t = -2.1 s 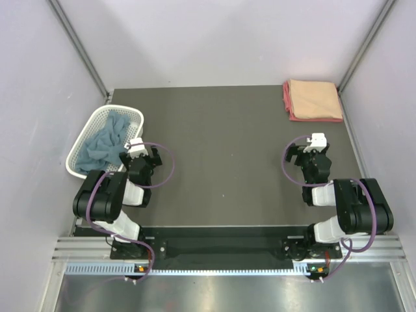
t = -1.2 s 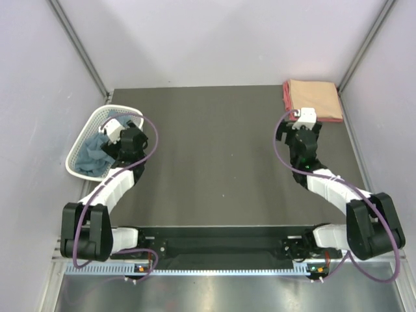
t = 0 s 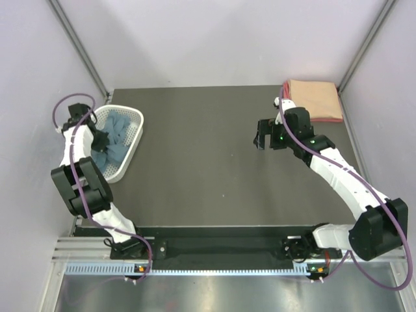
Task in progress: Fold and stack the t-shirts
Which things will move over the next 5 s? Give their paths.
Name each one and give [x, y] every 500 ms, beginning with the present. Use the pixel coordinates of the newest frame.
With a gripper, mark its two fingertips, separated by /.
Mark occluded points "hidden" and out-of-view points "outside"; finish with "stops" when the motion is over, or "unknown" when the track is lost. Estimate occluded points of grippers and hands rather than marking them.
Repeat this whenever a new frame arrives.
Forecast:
blue t-shirt: [104, 144] [130, 132] [211, 163] [229, 207] [229, 207] [228, 205] [224, 178] [217, 140] [200, 139] [182, 133] [205, 141]
robot's left gripper: [107, 147]/[107, 147] [144, 75]/[144, 75] [177, 134]/[181, 131] [172, 175]/[183, 167] [171, 192]/[186, 183] [186, 190]/[186, 190] [166, 136]/[166, 136] [154, 105]/[154, 105] [132, 85]/[132, 85] [92, 75]/[92, 75] [183, 109]/[183, 109]
robot's right gripper: [255, 141]/[276, 138] [249, 142]/[270, 140] [256, 143]/[278, 141] [239, 152]/[259, 147] [208, 161]/[224, 154] [213, 168]/[215, 167] [228, 129]/[228, 129] [273, 102]/[273, 102] [243, 108]/[243, 108] [195, 60]/[195, 60] [238, 58]/[238, 58]

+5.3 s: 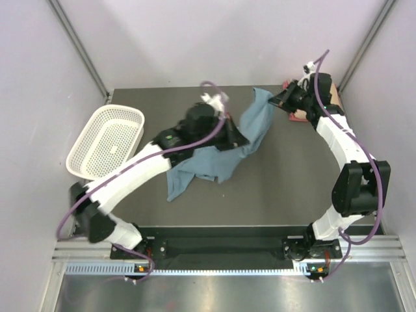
blue t-shirt: [220, 146] [236, 154] [244, 158] [244, 158] [244, 158] [244, 158] [244, 158] [244, 158] [244, 157] [244, 157] [245, 140]
robot's left gripper: [249, 142]/[249, 142] [248, 158]/[261, 157] [168, 178]/[175, 172] [164, 195]/[173, 188] [164, 196]/[173, 190] [169, 196]/[178, 190] [175, 192]/[175, 192] [172, 192]/[172, 192] [172, 191]/[172, 191] [169, 186]/[169, 186] [157, 138]/[157, 138]
robot's right gripper: [271, 100]/[271, 100] [307, 123]/[319, 130] [240, 151]/[253, 148] [236, 189]/[247, 185] [235, 188]/[246, 184] [235, 188]/[245, 184] [235, 189]/[245, 185] [239, 196]/[246, 192] [243, 193]/[248, 190] [252, 188]/[252, 188] [313, 100]/[313, 100]

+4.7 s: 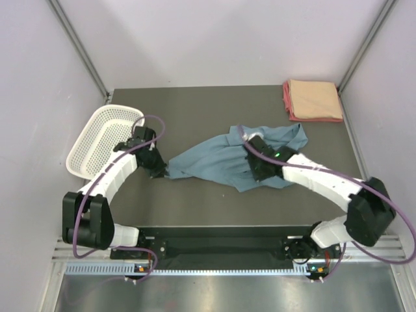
blue t-shirt: [244, 157] [241, 131] [236, 106] [243, 102] [251, 180] [252, 197] [241, 172] [231, 147] [247, 124] [250, 151] [242, 170]
robot's left gripper: [168, 175]/[168, 175] [149, 121]/[149, 121] [138, 86]/[138, 86] [92, 61]/[92, 61] [45, 104]/[45, 104] [150, 130]/[150, 130] [163, 132]/[166, 132] [149, 78]/[149, 78] [110, 55]/[110, 55] [42, 74]/[42, 74] [76, 69]/[76, 69]
robot's right gripper: [259, 175]/[259, 175] [322, 74]/[322, 74] [331, 27]/[331, 27] outside outside [325, 59]/[325, 59] [289, 92]/[289, 92] [298, 53]/[298, 53] [353, 25]/[353, 25] outside [403, 35]/[403, 35]

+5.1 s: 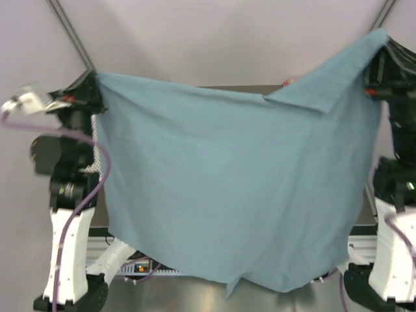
blue t-shirt: [240, 172] [232, 164] [231, 166] [231, 166] [229, 156] [245, 134] [252, 152] [240, 210] [229, 199] [230, 181] [230, 172]
robot's left gripper: [92, 68]/[92, 68] [148, 98]/[148, 98] [157, 104]/[157, 104] [152, 100]/[152, 100] [144, 91]/[144, 91] [124, 54]/[124, 54] [66, 97]/[66, 97] [70, 110]/[70, 110] [148, 125]/[148, 125] [160, 114]/[160, 114] [161, 105]/[161, 105]
robot's right gripper: [377, 28]/[377, 28] [294, 63]/[294, 63] [281, 73]/[281, 73] [282, 77]/[282, 77] [304, 64]/[304, 64] [365, 50]/[365, 50] outside outside [320, 115]/[320, 115] [305, 95]/[305, 95] [297, 85]/[297, 85]

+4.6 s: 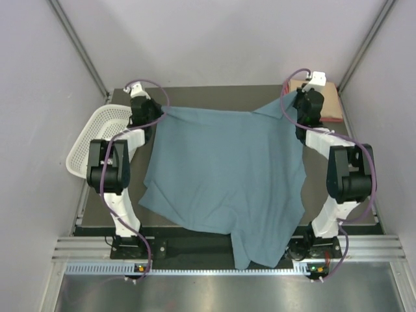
robot's left gripper: [159, 106]/[159, 106] [162, 107]/[162, 107] [161, 104]/[161, 104] [161, 115]/[161, 115] [157, 126]/[157, 126] [156, 135]/[156, 135] [151, 136]/[160, 133] [165, 125]/[169, 123] stops
robot's right gripper: [303, 92]/[303, 92] [297, 84]/[297, 84] [295, 101]/[295, 101] [292, 130]/[292, 130] [291, 143]/[291, 143] [291, 158]/[291, 158] [289, 169]/[289, 169] [291, 151]/[300, 155] [294, 139]/[301, 142] [296, 138]/[300, 141] [298, 138]/[298, 138]

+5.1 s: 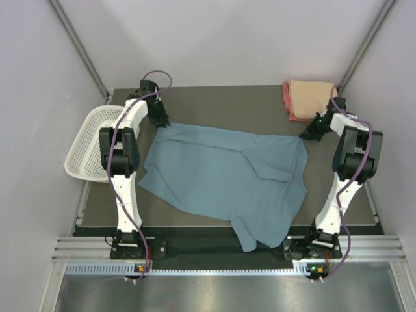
robot's left gripper: [166, 127]/[169, 125] [166, 130]/[170, 129] [167, 133]/[170, 131] [191, 143]/[194, 142] [191, 143]/[195, 142] [202, 148]/[207, 148] [201, 147]/[206, 146] [194, 142]/[199, 141] [177, 132]/[182, 130] [171, 130]/[176, 127] [174, 127]/[178, 125]
robot's right gripper: [301, 137]/[301, 137] [310, 131]/[315, 135] [292, 151]/[299, 154] [287, 173]/[296, 176] [290, 174]/[294, 176] [290, 173]/[291, 173] [288, 176]/[288, 176] [287, 186]/[287, 186] [282, 173]/[293, 179] [298, 141]/[305, 146] [301, 137]/[308, 143]

